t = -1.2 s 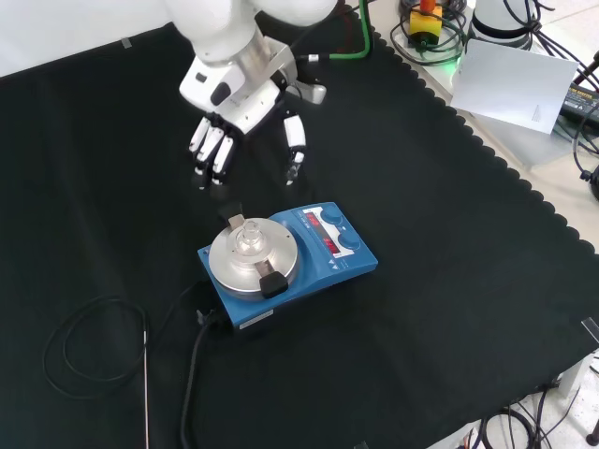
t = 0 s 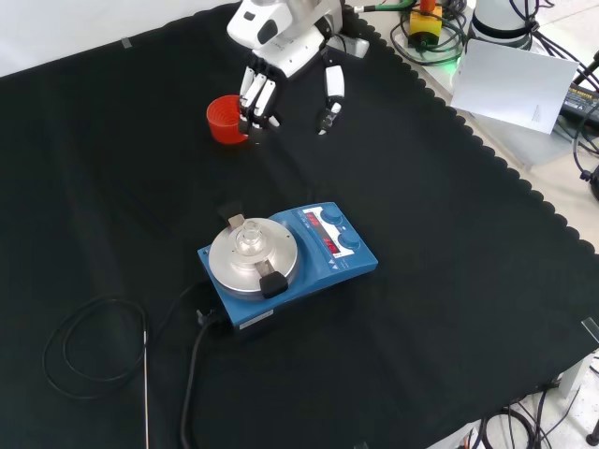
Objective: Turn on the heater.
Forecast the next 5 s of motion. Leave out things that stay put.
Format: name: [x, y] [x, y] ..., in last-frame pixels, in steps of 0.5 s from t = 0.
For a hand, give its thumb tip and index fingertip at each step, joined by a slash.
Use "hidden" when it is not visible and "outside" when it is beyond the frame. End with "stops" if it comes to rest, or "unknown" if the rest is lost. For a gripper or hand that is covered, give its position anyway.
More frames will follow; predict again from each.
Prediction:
white five-fingered robot hand: [321, 133]/[256, 134] [347, 131]/[285, 135] [369, 131]/[310, 140] [374, 142]/[320, 159] [379, 152]/[330, 178] [385, 160]/[339, 193] [391, 166]/[347, 203] [393, 175]/[350, 215] [391, 181]/[349, 225] [390, 186]/[348, 234] [389, 187]/[348, 235]

